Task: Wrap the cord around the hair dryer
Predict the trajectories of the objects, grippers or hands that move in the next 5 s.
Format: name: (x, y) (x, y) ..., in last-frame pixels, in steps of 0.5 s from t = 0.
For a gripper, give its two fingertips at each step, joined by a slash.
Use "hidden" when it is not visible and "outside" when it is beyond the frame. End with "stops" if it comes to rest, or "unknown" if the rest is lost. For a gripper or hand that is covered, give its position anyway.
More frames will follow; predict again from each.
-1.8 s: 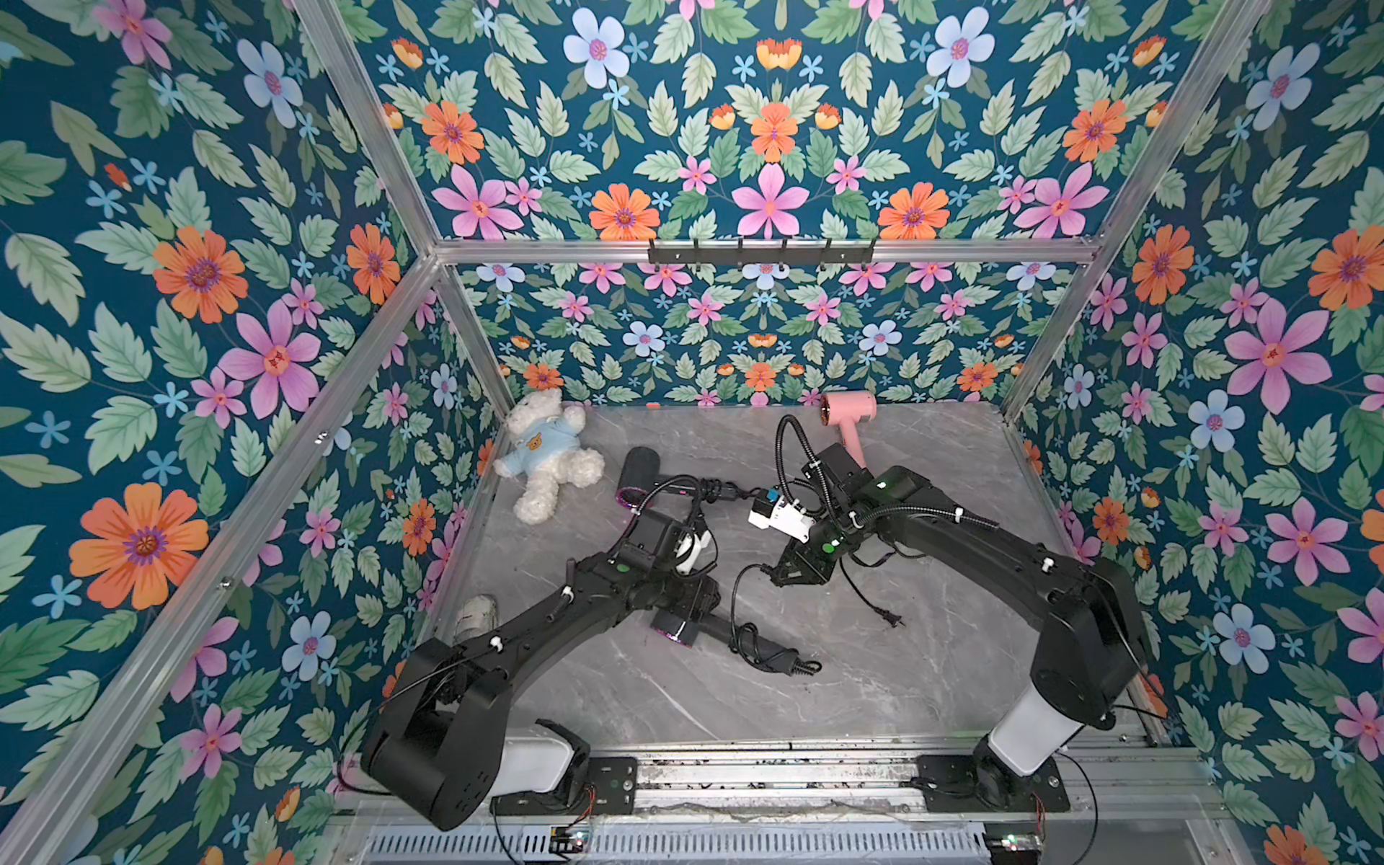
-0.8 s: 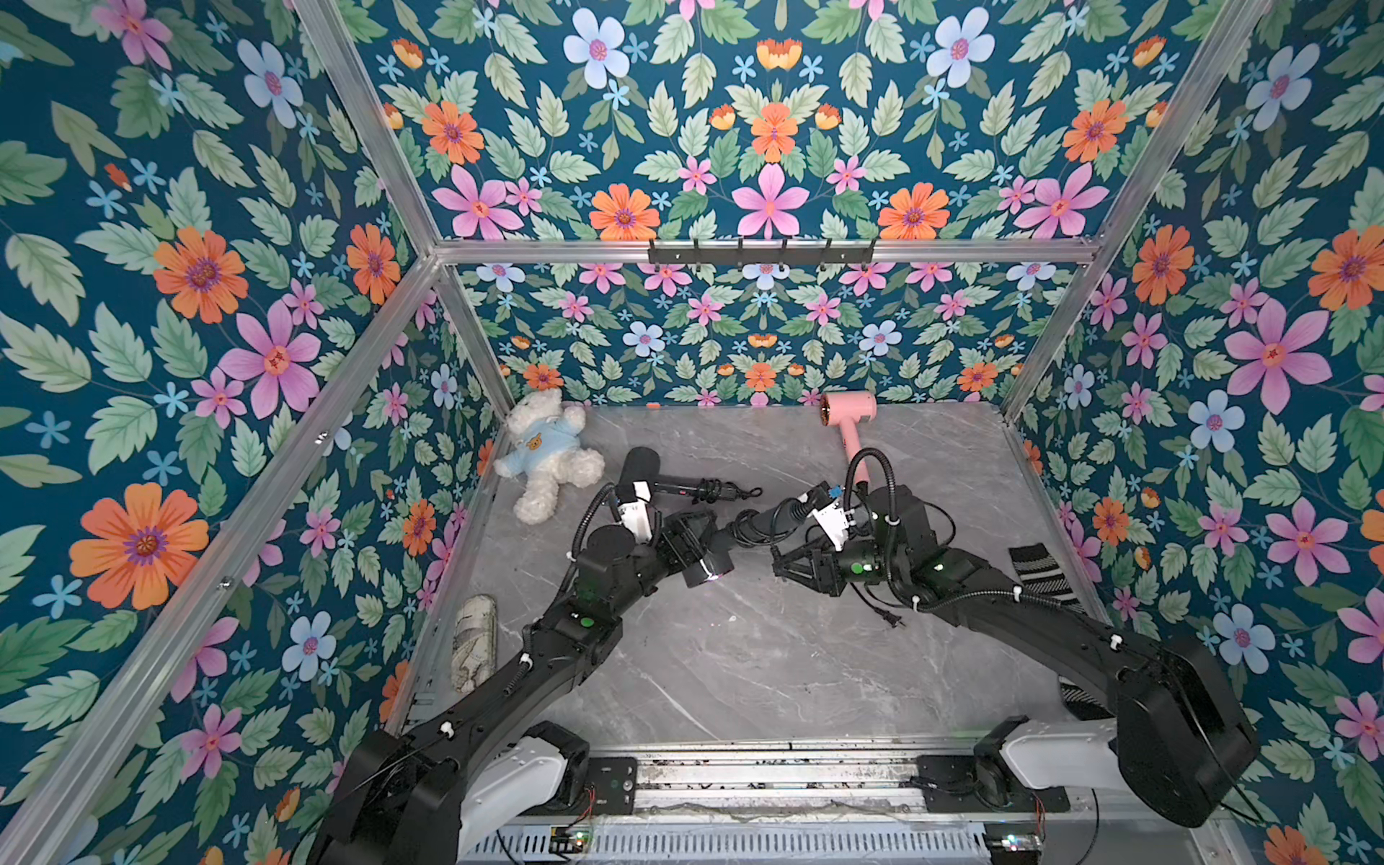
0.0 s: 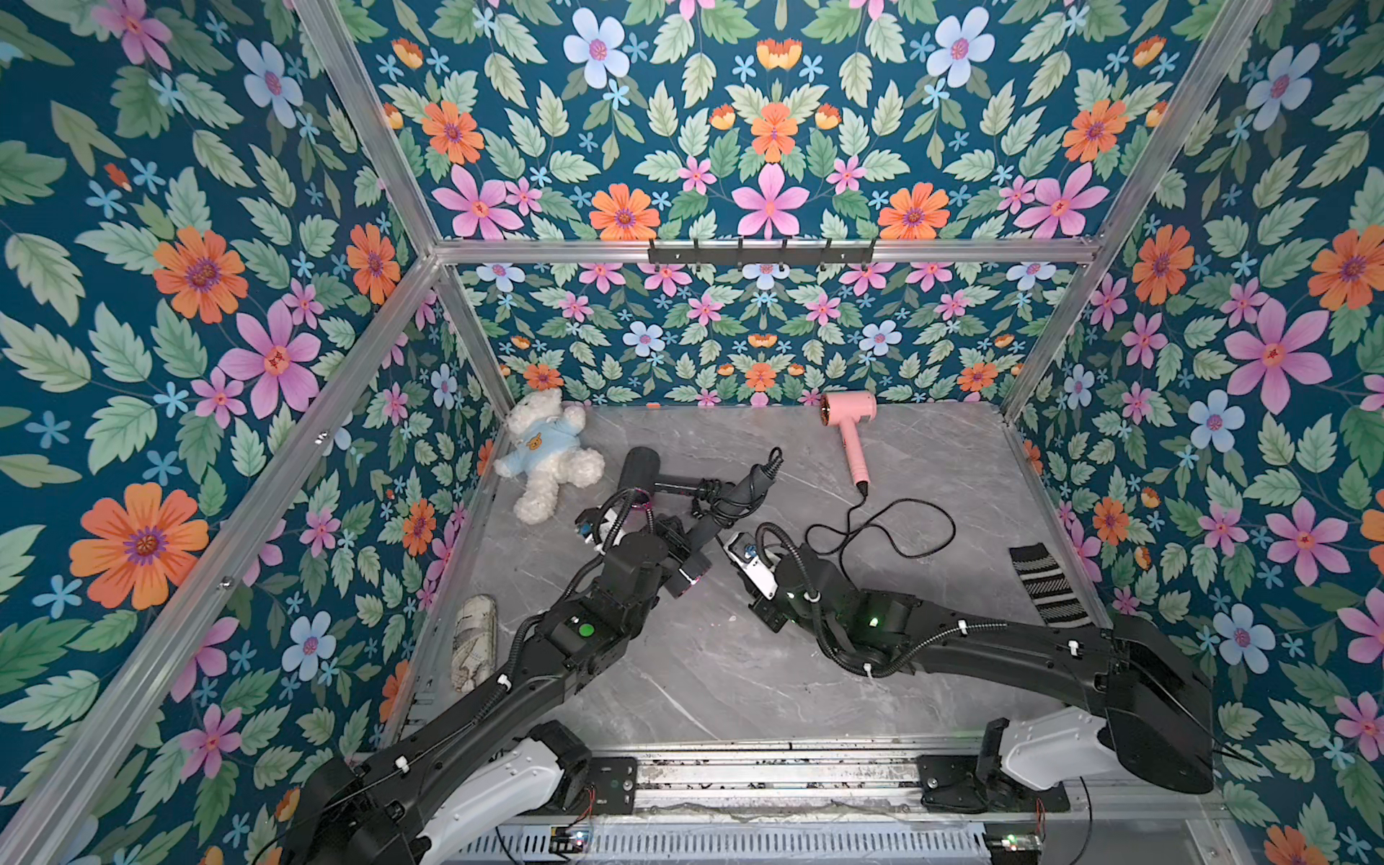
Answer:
dark grey hair dryer with magenta ring: (709, 521) (696, 534) (700, 561) (709, 580) (720, 560) (740, 548) (751, 552) (755, 555) (757, 554) (756, 554) (746, 550)
robot's left gripper: (647, 548)/(675, 520) (602, 565)/(640, 539) (618, 550)/(663, 543) (636, 565)/(680, 566) (656, 535)/(700, 535) (694, 505)/(737, 510) (709, 507)/(750, 515) (717, 509)/(757, 519) (724, 507)/(762, 517) (726, 506)/(764, 516) (704, 521)/(742, 522)
robot's right gripper: (742, 574)/(752, 562) (728, 589)/(736, 576) (738, 588)/(745, 578) (755, 595)/(755, 594) (837, 557)/(849, 551) (833, 547)/(835, 533) (822, 543)/(813, 522) (807, 543)/(789, 521) (795, 548)/(776, 525) (782, 554)/(768, 539) (774, 552)/(771, 548)

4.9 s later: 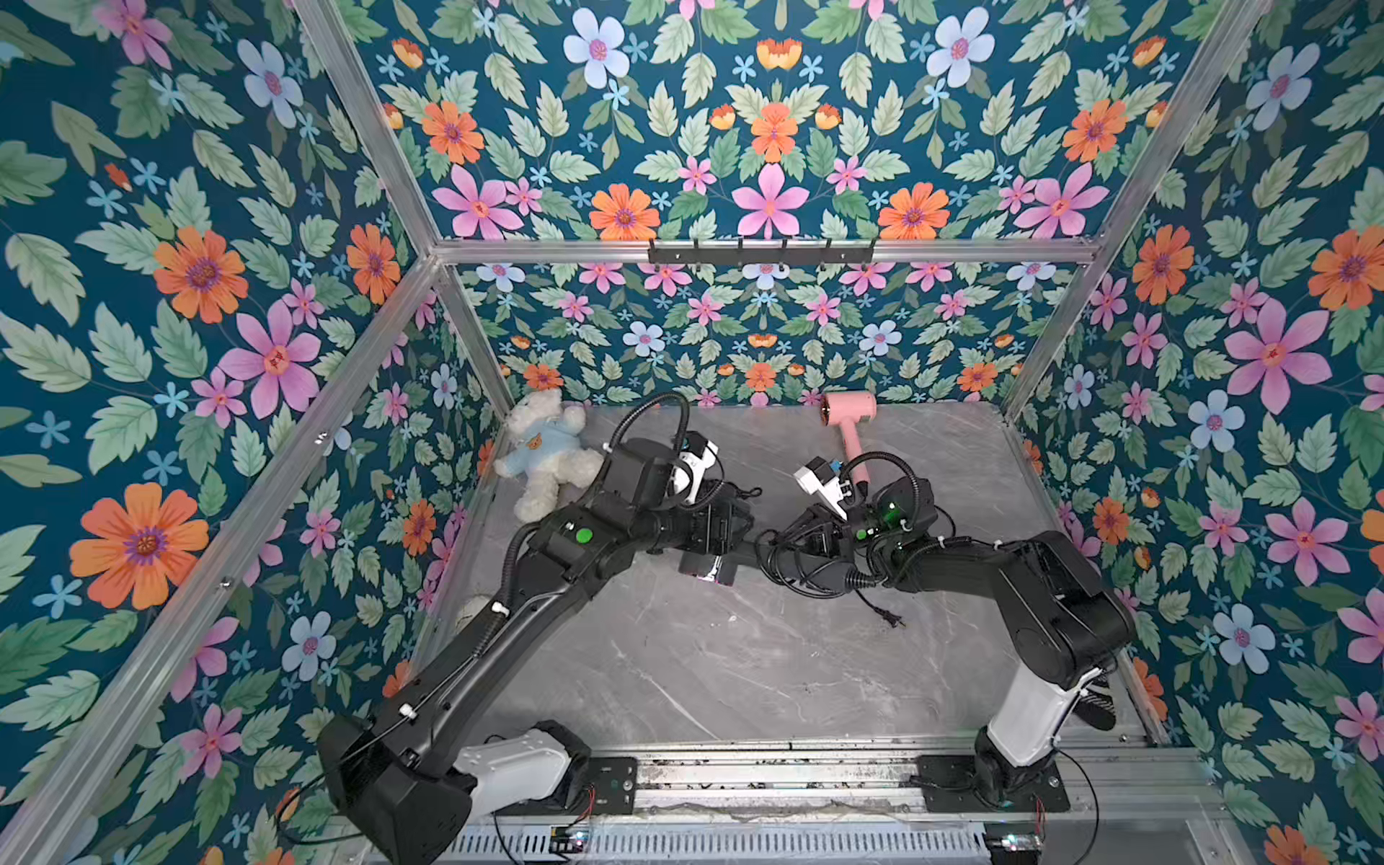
dark grey hair dryer with magenta ring: (752, 556) (720, 525) (693, 533) (677, 536) (679, 546) (674, 566) (662, 558) (657, 549) stops
robot's left gripper: (714, 515)/(752, 522) (669, 514)/(702, 497) (637, 544)/(666, 517) (595, 554)/(633, 528) (615, 539)/(658, 530) (623, 551)/(664, 551) (622, 536)/(660, 539) (620, 524)/(658, 531) (607, 513)/(654, 524) (607, 486)/(656, 497) (601, 464)/(656, 472)
robot's right gripper: (775, 550)/(771, 546) (767, 551)/(768, 547) (758, 569)/(762, 565) (734, 580)/(740, 575) (713, 578)/(720, 574) (703, 583)/(710, 581) (690, 573)/(697, 572) (694, 577)/(701, 576) (700, 571)/(723, 567) (781, 507)/(813, 508) (843, 472)/(878, 473)

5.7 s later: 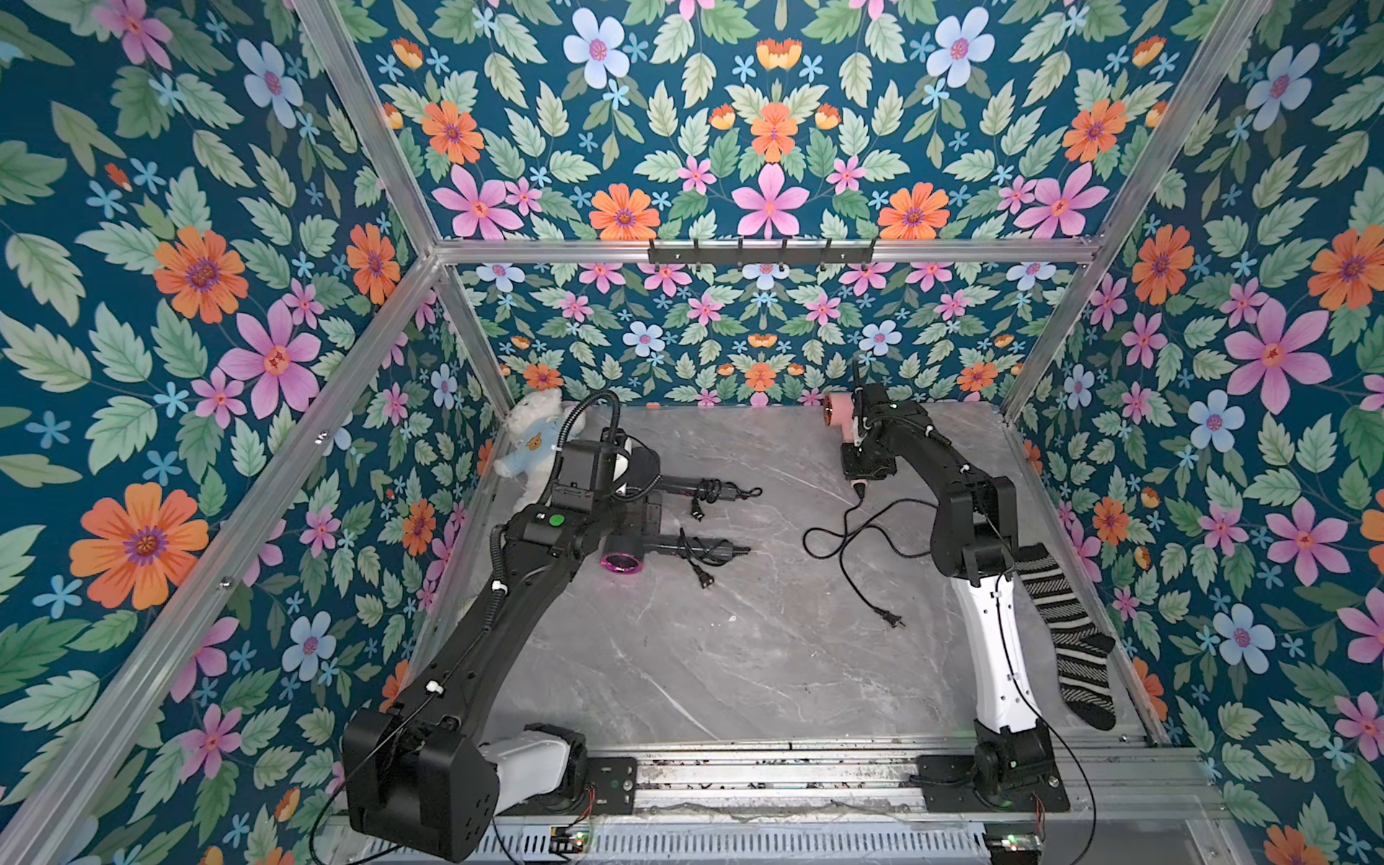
pink hair dryer: (850, 428) (833, 442) (781, 480) (722, 551) (712, 541) (707, 541) (685, 516) (655, 490) (637, 482) (634, 480) (649, 486)
robot's left gripper: (601, 498)/(658, 504) (604, 489)/(663, 496) (650, 468)/(706, 483) (673, 481)/(724, 495) (684, 503)/(734, 518) (689, 502)/(726, 512) (638, 481)/(677, 484) (587, 453)/(628, 446) (572, 460)/(613, 449) stops
robot's right gripper: (851, 477)/(863, 477) (866, 474)/(881, 471) (818, 557)/(827, 543) (798, 591)/(803, 573) (793, 572)/(798, 553) (788, 570)/(792, 551) (830, 520)/(857, 491) (849, 571)/(875, 553) (849, 550)/(877, 537) (834, 548)/(859, 529) (819, 546)/(821, 544)

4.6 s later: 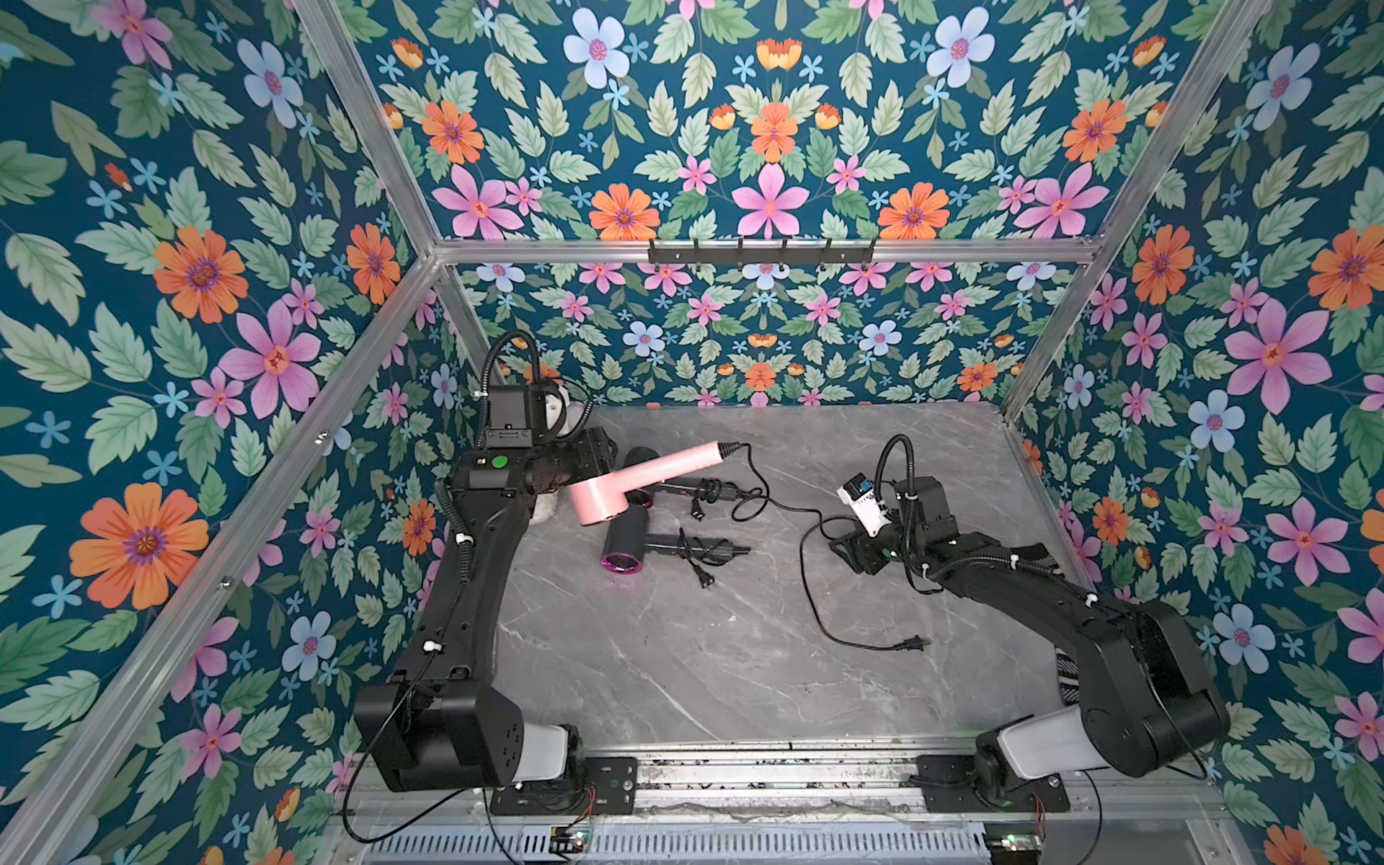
pink hair dryer: (634, 480) (654, 489) (682, 503) (703, 526) (683, 498) (671, 492) (679, 515) (696, 563) (685, 510) (650, 503) (664, 506)
robot's left gripper: (575, 459)/(615, 448) (565, 456)/(602, 437) (620, 451)/(662, 450) (686, 510)/(716, 520) (638, 472)/(660, 455) (581, 485)/(613, 461) (608, 482)/(649, 483) (662, 513)/(697, 525) (627, 494)/(652, 481) (575, 518)/(601, 490) (568, 491)/(606, 470)
robot's right gripper: (831, 545)/(854, 527) (807, 561)/(809, 559) (799, 535)/(800, 533) (826, 489)/(828, 488) (823, 529)/(824, 528) (818, 570)/(819, 568) (820, 512)/(822, 510) (803, 485)/(805, 484) (806, 524)/(807, 523) (803, 569)/(805, 568) (798, 556)/(799, 554)

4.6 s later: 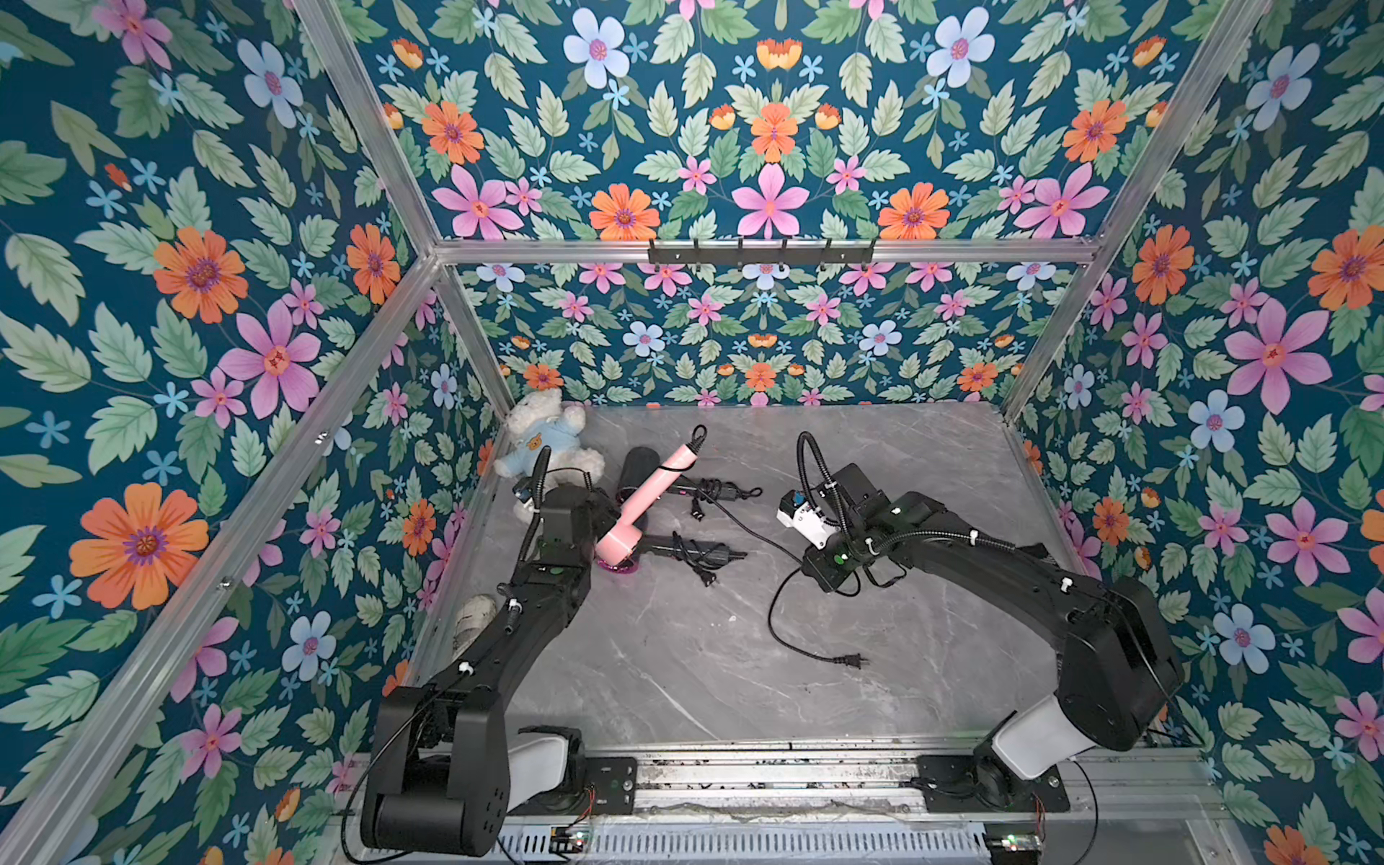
pink hair dryer: (642, 502) (669, 507) (693, 522) (707, 557) (705, 549) (695, 511) (686, 502) (689, 522) (705, 552) (720, 564) (731, 543)
robot's left gripper: (568, 520)/(596, 492) (577, 483)/(617, 467) (612, 485)/(653, 487) (670, 509)/(707, 523) (659, 501)/(693, 509) (643, 502)/(669, 483) (610, 503)/(646, 483) (606, 497)/(648, 491) (652, 504)/(692, 518) (680, 510)/(717, 526) (679, 489)/(718, 498)
robot's right gripper: (805, 572)/(806, 571) (797, 540)/(798, 538) (776, 478)/(777, 476) (788, 457)/(790, 455) (805, 508)/(807, 507) (781, 545)/(783, 544) (746, 562)/(747, 560) (756, 522)/(758, 520) (785, 511)/(786, 509) (776, 530)/(776, 528) (793, 502)/(817, 482)

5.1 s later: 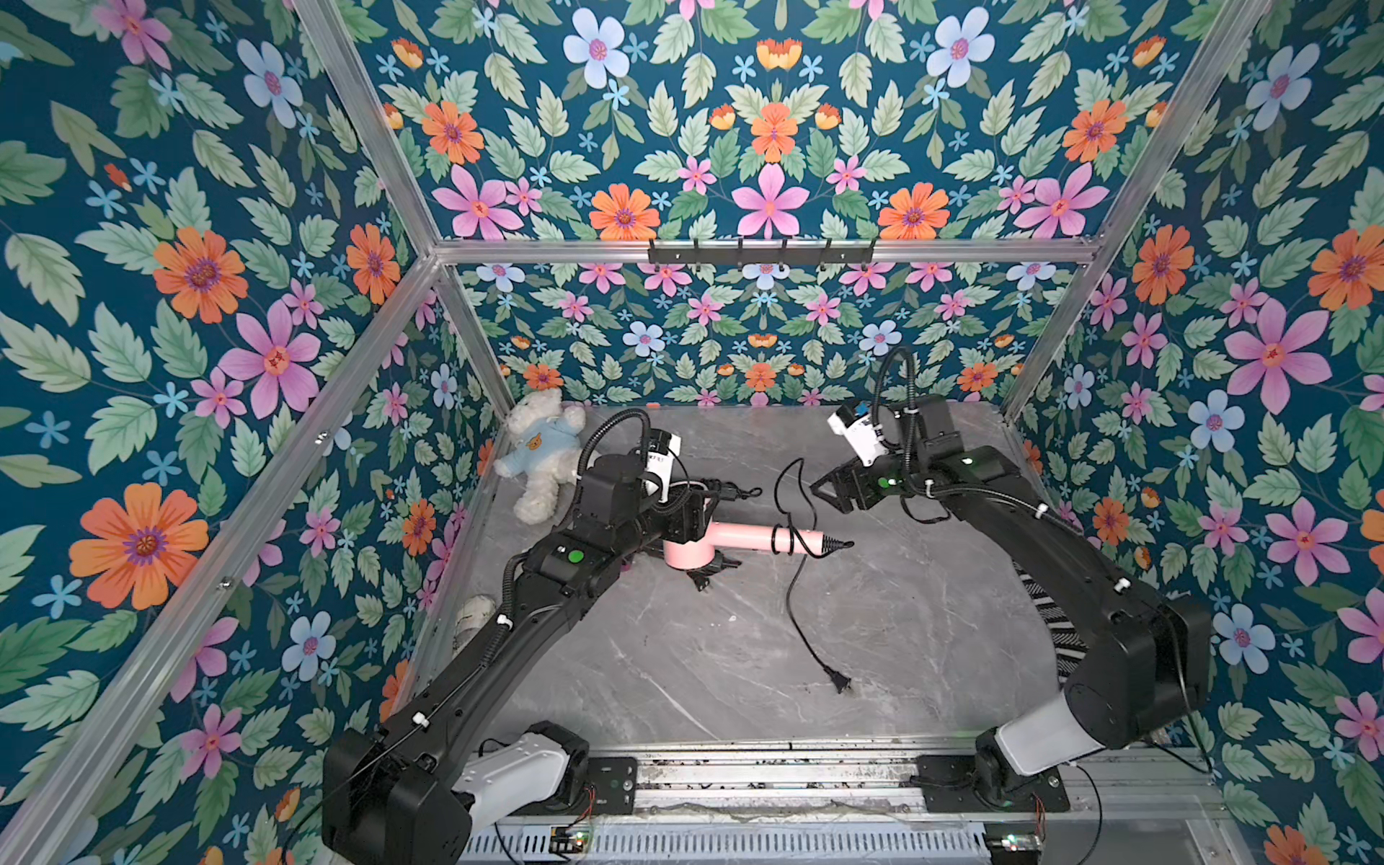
pink hair dryer: (733, 538) (736, 521) (738, 504) (731, 492) (709, 491) (688, 489) (681, 496) (686, 496) (686, 482) (690, 532) (706, 536)
robot's left gripper: (678, 488)/(716, 495) (677, 465)/(715, 465) (682, 456)/(719, 454) (676, 451)/(716, 449) (590, 458)/(634, 440) (586, 470)/(628, 455) (604, 483)/(644, 472) (651, 489)/(675, 469) (631, 476)/(657, 453) (639, 498)/(677, 496) (675, 510)/(699, 508)
robot's right gripper: (812, 489)/(842, 471) (848, 539)/(874, 540) (789, 558)/(805, 555) (772, 548)/(774, 548) (779, 580)/(780, 579) (801, 547)/(802, 544) (781, 507)/(782, 505) (784, 563)/(785, 561) (791, 592)/(791, 589) (805, 470)/(806, 468) (821, 491)/(822, 490)

